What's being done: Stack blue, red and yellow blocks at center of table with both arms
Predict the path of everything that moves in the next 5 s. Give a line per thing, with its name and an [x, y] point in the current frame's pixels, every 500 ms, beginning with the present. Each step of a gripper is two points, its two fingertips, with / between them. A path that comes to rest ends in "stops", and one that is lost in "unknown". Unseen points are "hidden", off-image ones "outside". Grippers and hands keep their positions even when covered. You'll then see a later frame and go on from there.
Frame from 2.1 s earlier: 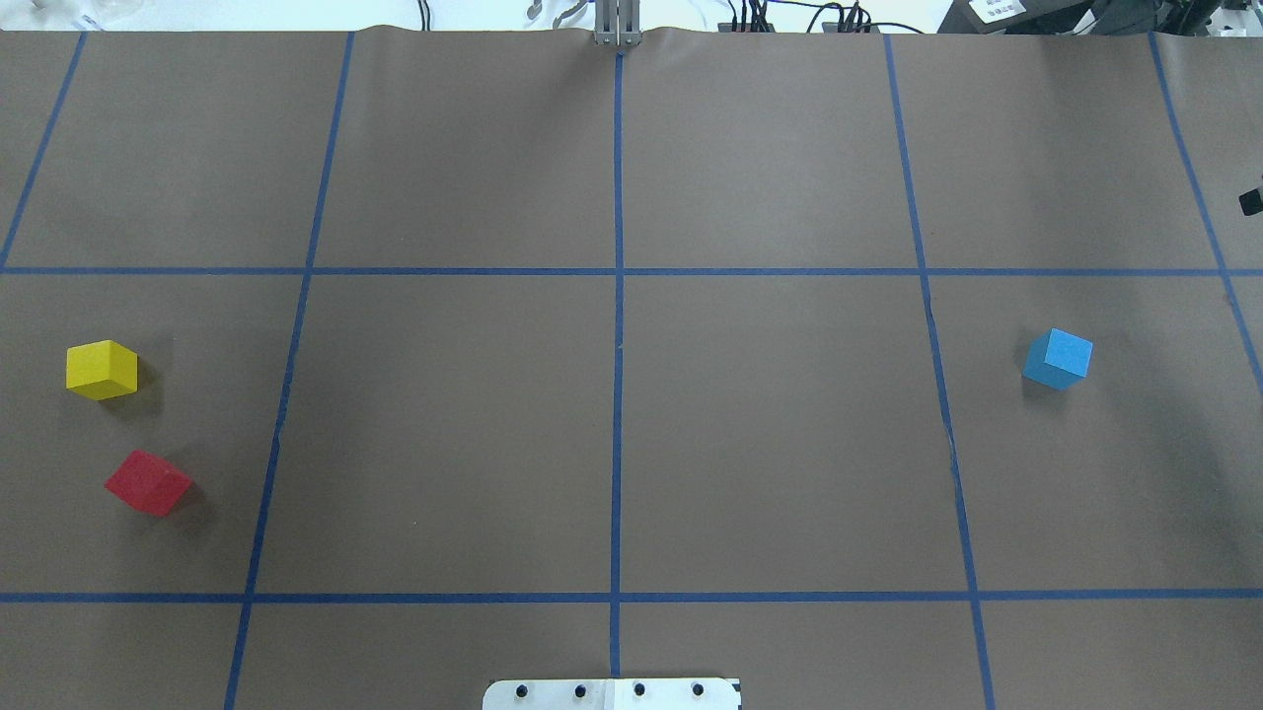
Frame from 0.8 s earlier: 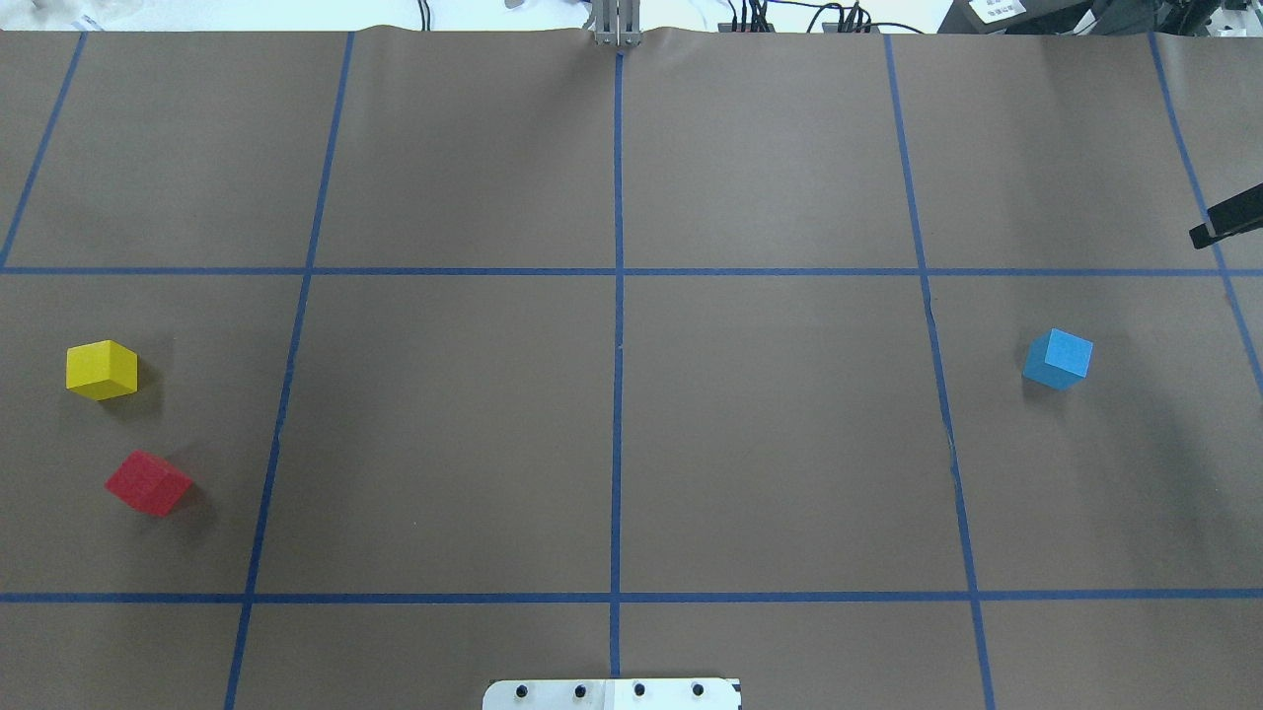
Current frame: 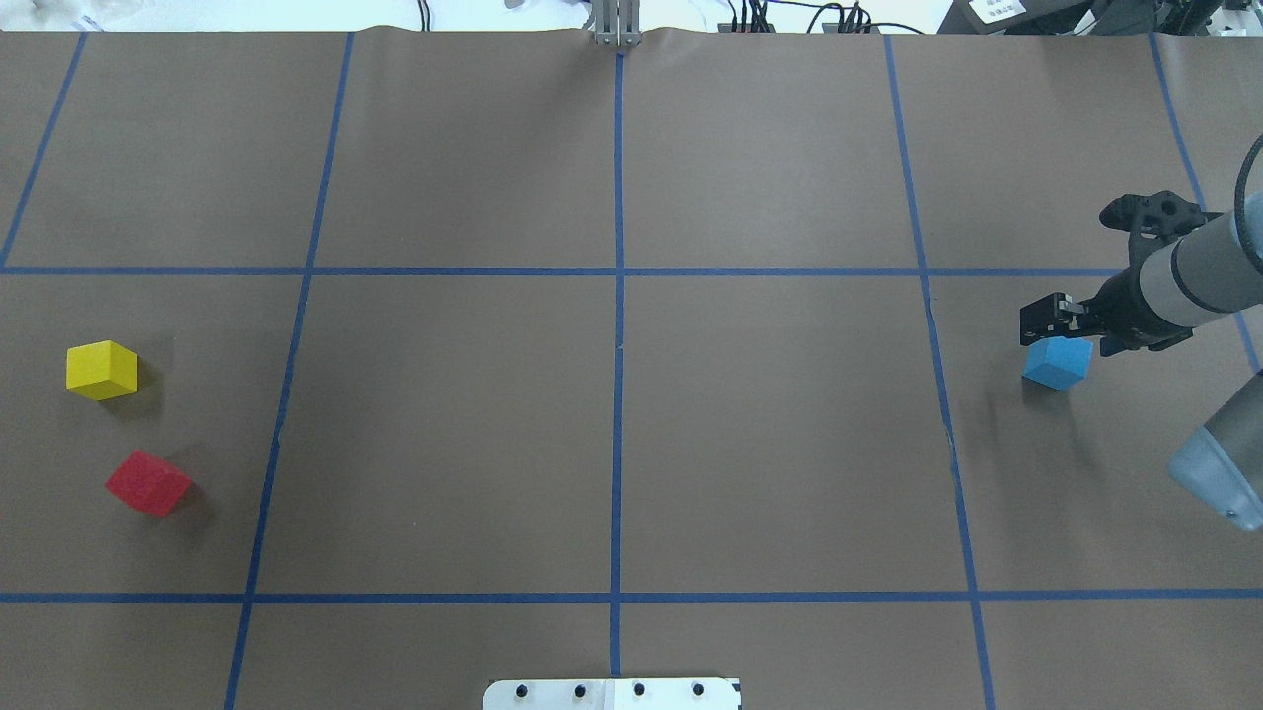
blue block: [1058, 359] [1058, 359] [1058, 359] [1015, 347] [926, 321] [837, 295] [678, 321] [641, 335] [628, 347] [619, 356] [616, 359]
robot's right gripper: [1027, 339]/[1102, 348] [1045, 355]/[1120, 370] [1034, 347]/[1106, 367] [1019, 356]/[1072, 373] [983, 337]/[1022, 350] [821, 293]/[860, 308] [646, 321]/[687, 332] [600, 344]/[641, 352] [602, 352]/[643, 357] [602, 363]/[642, 368] [596, 365]/[638, 368]

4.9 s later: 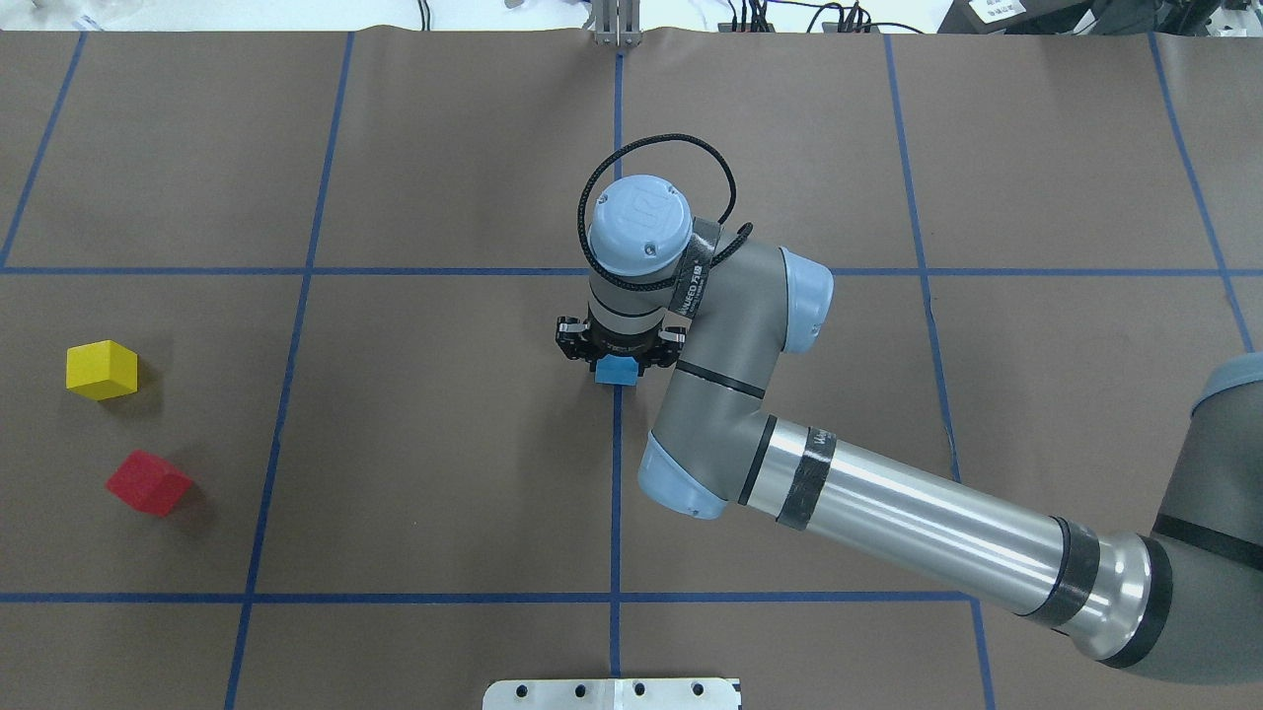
red block: [148, 483] [148, 483] [148, 483] [148, 483] [148, 483] [149, 483] [151, 482] [152, 482] [152, 483] [162, 479] [268, 426]
robot's left gripper: outside outside outside/[53, 298] [66, 422]/[145, 411] [111, 477]/[183, 497] [102, 466]/[164, 504] [126, 458]/[184, 498] [121, 459]/[176, 502] [120, 462]/[172, 503] [135, 473]/[168, 498] [237, 416]/[276, 433]
robot's right gripper: [599, 366]/[639, 370] [577, 355]/[649, 360] [649, 340]/[723, 350] [741, 324]/[815, 333] [750, 326]/[823, 335] [748, 339]/[821, 346] [749, 348]/[822, 355] [747, 351]/[820, 357] [746, 353]/[819, 359] [750, 350]/[823, 357] [841, 330]/[915, 333]

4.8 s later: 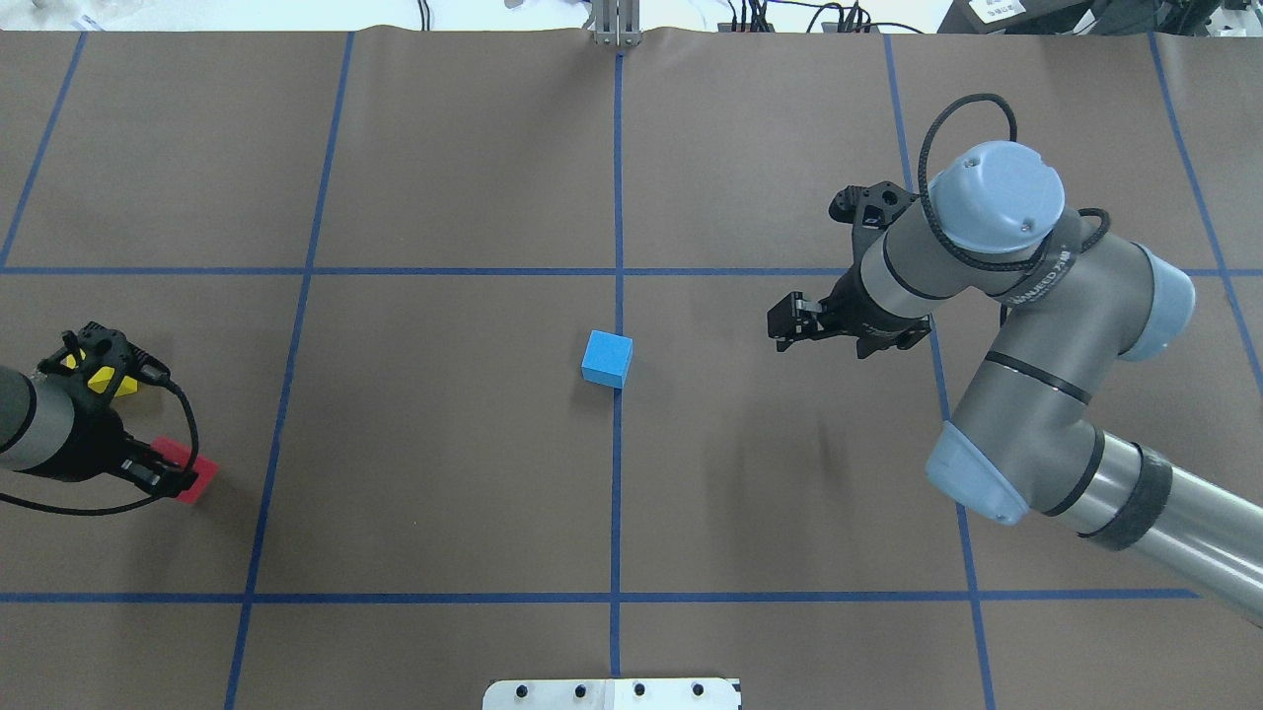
red block: [178, 471] [368, 376] [504, 319] [588, 315] [604, 327] [604, 332] stops
robot's left gripper: [162, 455]/[198, 477] [342, 366]/[387, 378] [495, 304]/[542, 313] [570, 309]/[616, 318] [588, 320]/[632, 331] [584, 329]/[627, 340] [585, 331]/[628, 342] [585, 332]/[628, 343] [584, 332]/[627, 343] [583, 334]/[630, 347] [574, 328]/[648, 347]
robot's right gripper: [787, 344]/[860, 350] [901, 312]/[976, 312] [947, 303]/[1022, 303] [962, 308]/[1037, 307] stops

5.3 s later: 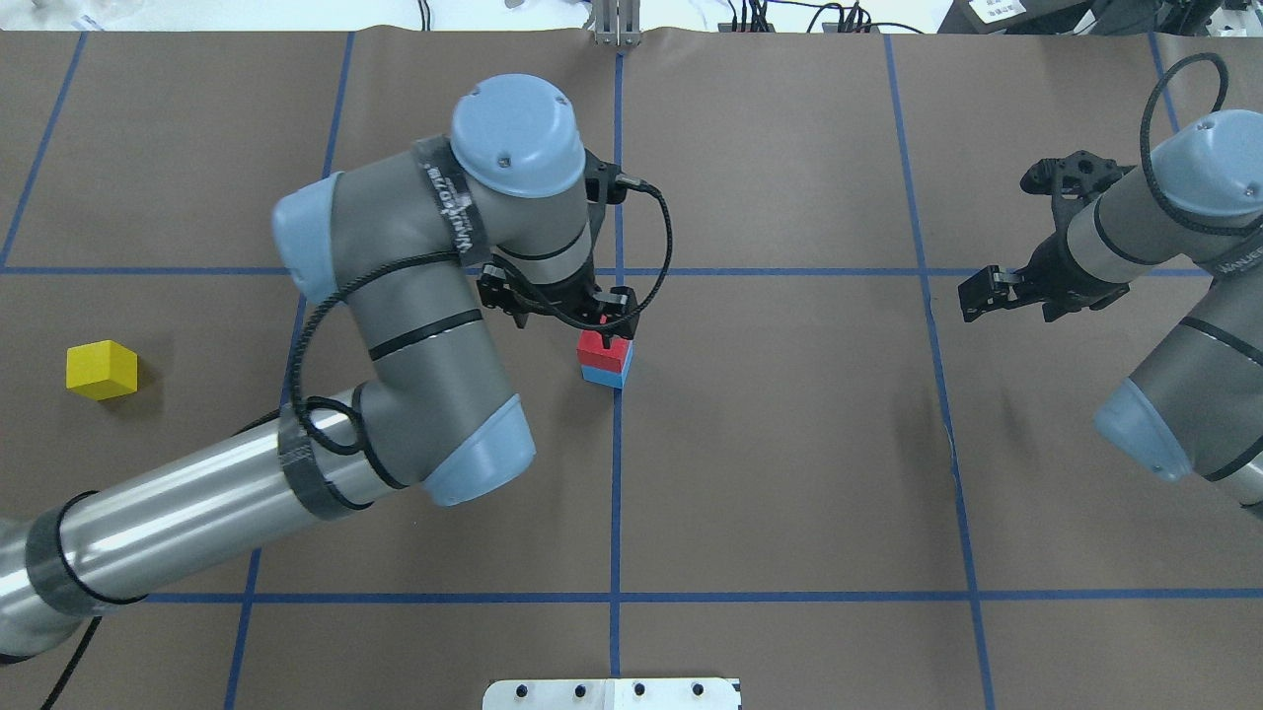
yellow block: [101, 369] [101, 369] [101, 369] [101, 369] [101, 369] [105, 367] [123, 360] [238, 296] [438, 301] [537, 307] [568, 313]
robot's left gripper: [518, 321]/[596, 341] [263, 287]/[334, 323] [58, 331]/[136, 344] [26, 365]/[104, 352] [44, 364]/[119, 348] [72, 376]/[143, 362] [104, 372]/[147, 364] [227, 304]/[268, 298] [438, 296]/[485, 294] [549, 319]/[596, 324] [569, 326]/[616, 332]
robot's right gripper: [969, 315]/[1043, 314] [967, 313]/[1041, 312] [962, 310]/[1036, 308] [959, 308]/[1032, 306] [959, 308]/[1032, 306] [959, 308]/[1032, 306] [958, 307]/[1031, 305] [961, 304]/[1035, 303] [987, 289]/[1062, 287] [1000, 292]/[1075, 290] [1001, 292]/[1076, 291]

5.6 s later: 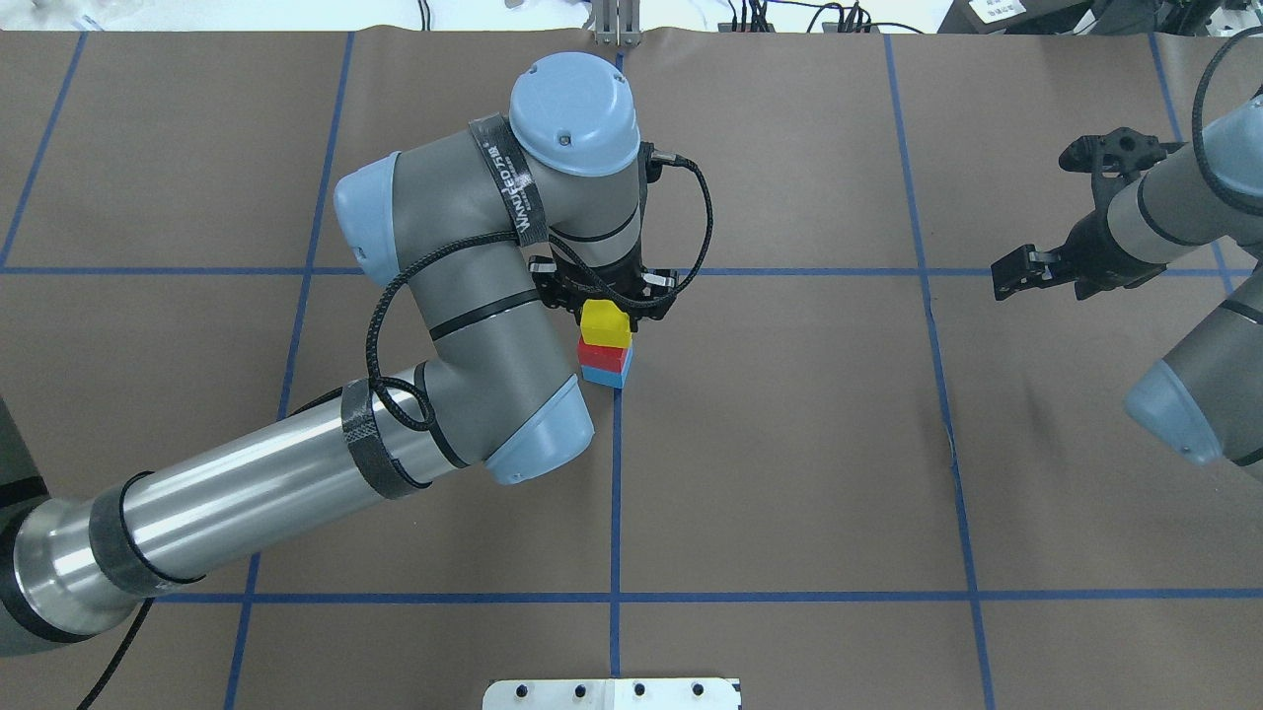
robot's left gripper: [586, 319]/[632, 326] [581, 320]/[627, 326] [581, 321]/[627, 327] [581, 321]/[627, 327] [582, 322]/[628, 328] [582, 322]/[627, 328] [582, 324]/[628, 330] [585, 331]/[634, 338] [570, 325]/[649, 336] [515, 294]/[596, 306] [273, 263]/[349, 288]
robot's right gripper: [1000, 293]/[1076, 292] [999, 293]/[1074, 292] [999, 293]/[1074, 292] [999, 293]/[1074, 292] [999, 294]/[1074, 292] [999, 294]/[1074, 293] [999, 294]/[1074, 293] [999, 294]/[1074, 292] [999, 294]/[1074, 293] [1001, 293]/[1076, 292] [1029, 274]/[1105, 274]

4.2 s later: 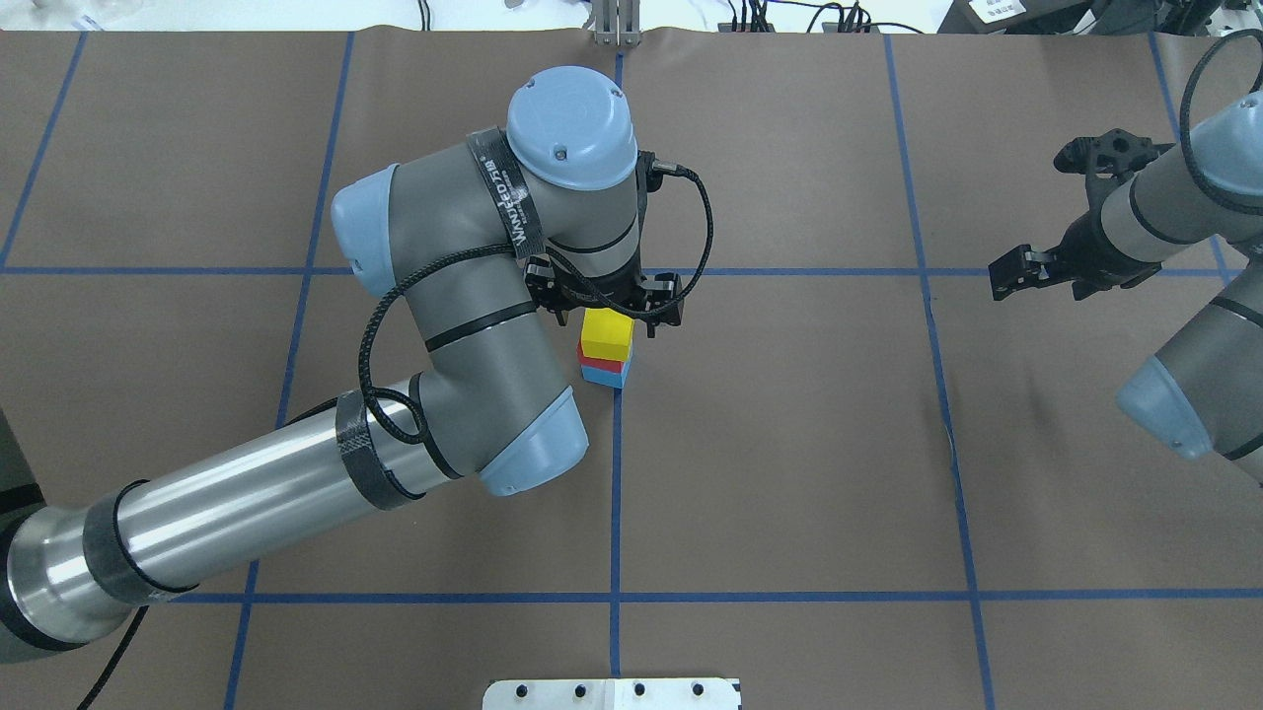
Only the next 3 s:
robot's left gripper: [567, 318]/[648, 329] [429, 278]/[509, 293] [152, 261]/[226, 292] outside outside outside outside
robot's right gripper: [999, 294]/[1074, 293] [1005, 291]/[1079, 289] [1068, 260]/[1142, 263] [1170, 240]/[1239, 248] [1246, 268]/outside [1237, 253]/outside [1234, 250]/outside

